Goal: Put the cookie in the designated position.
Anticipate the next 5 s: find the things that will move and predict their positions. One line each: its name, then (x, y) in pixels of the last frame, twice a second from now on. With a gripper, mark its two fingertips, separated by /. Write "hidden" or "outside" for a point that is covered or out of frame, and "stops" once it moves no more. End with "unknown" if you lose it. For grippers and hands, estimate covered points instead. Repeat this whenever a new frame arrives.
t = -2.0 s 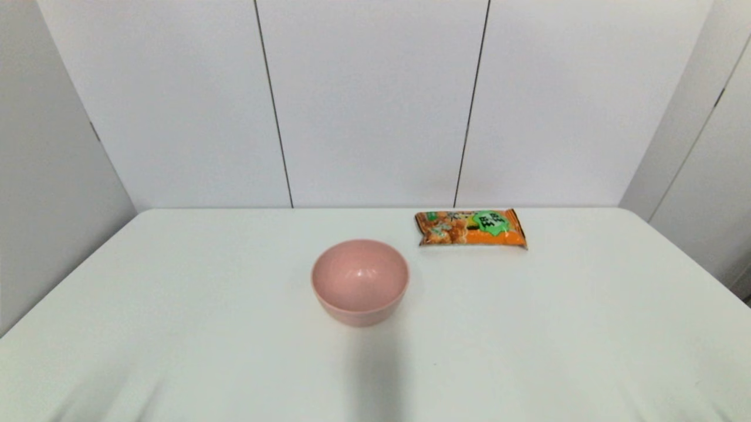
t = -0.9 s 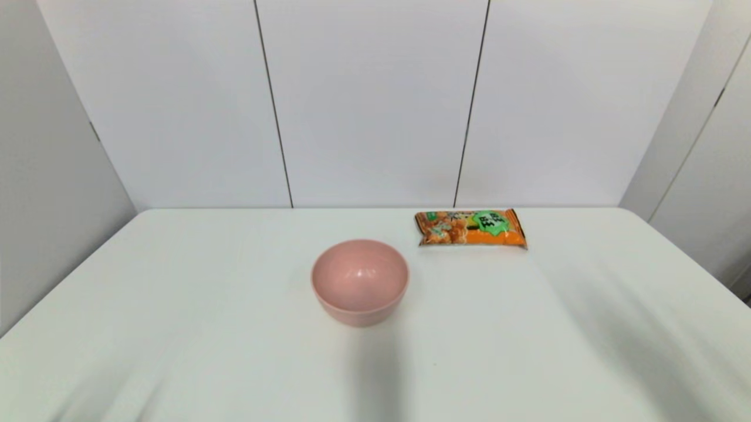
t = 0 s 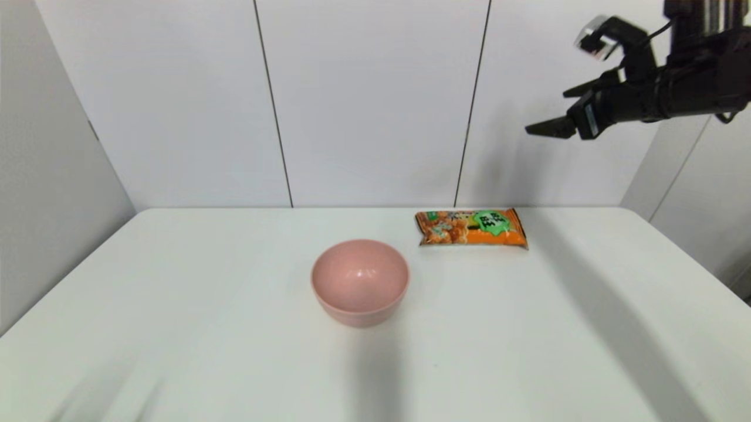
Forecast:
orange snack bag: (472, 227) (472, 227) (472, 227) (472, 227) (473, 228) (477, 229) (483, 224) (488, 218) (506, 169) (502, 115) (515, 256)
robot's right gripper: (529, 134)/(563, 101) (502, 206)/(518, 171) (497, 221)/(509, 186) (480, 238)/(488, 205) (470, 245)/(476, 218) (471, 245)/(473, 234) (473, 245)/(475, 235) (482, 229)/(484, 222) (495, 178)/(501, 174) (486, 132)/(493, 131) (504, 308)/(503, 284)

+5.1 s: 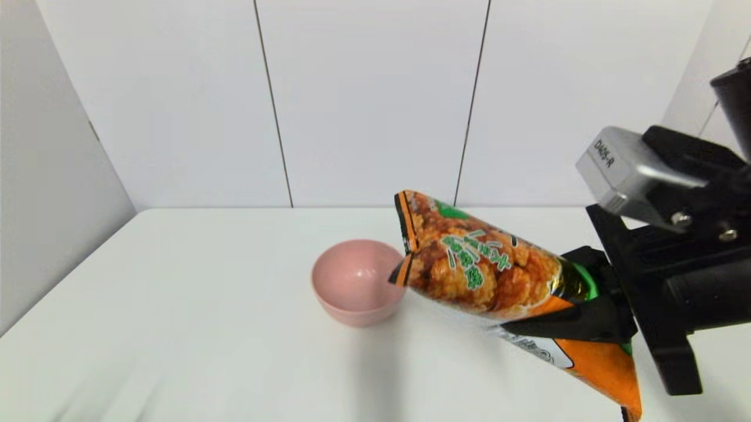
orange snack bag: (519, 298) (433, 331) (358, 362) (346, 357) (341, 367) stops
robot's right gripper: (506, 326)/(502, 299) (438, 356)/(432, 330) (380, 373)/(378, 351) (359, 377)/(363, 352) (352, 400)/(364, 336) (432, 343)/(463, 282) (639, 264)/(709, 237) outside outside outside outside

